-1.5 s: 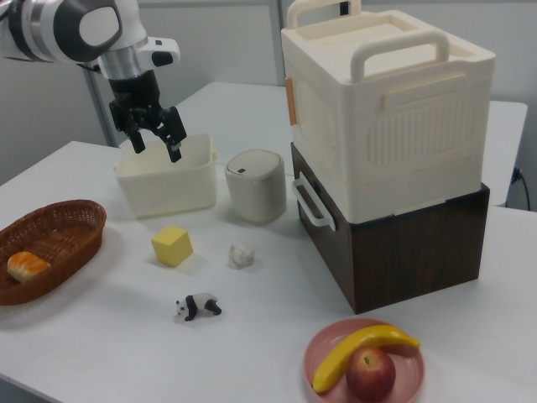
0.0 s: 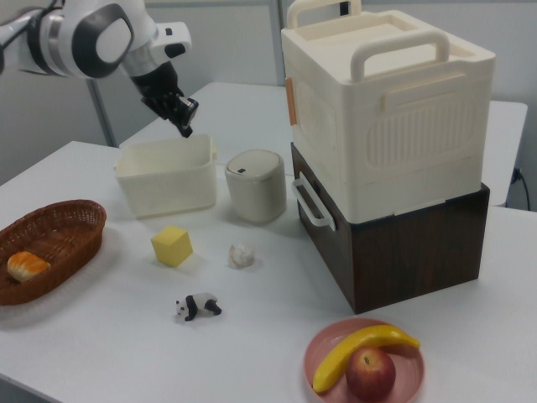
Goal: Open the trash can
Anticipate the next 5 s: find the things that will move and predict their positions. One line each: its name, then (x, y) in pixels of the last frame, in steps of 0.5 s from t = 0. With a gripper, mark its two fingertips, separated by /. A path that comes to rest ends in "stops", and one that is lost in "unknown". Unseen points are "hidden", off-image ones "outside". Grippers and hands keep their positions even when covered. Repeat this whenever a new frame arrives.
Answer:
gripper: (189, 136)/(188, 135) (218, 142)/(218, 142) (233, 150)/(232, 150) (242, 159)/(241, 159) (246, 164)/(246, 164) (247, 167)/(246, 167) (246, 169)/(245, 169) (246, 170)/(245, 170) (248, 129)/(247, 129) (219, 146)/(206, 143) (186, 153)/(156, 147)

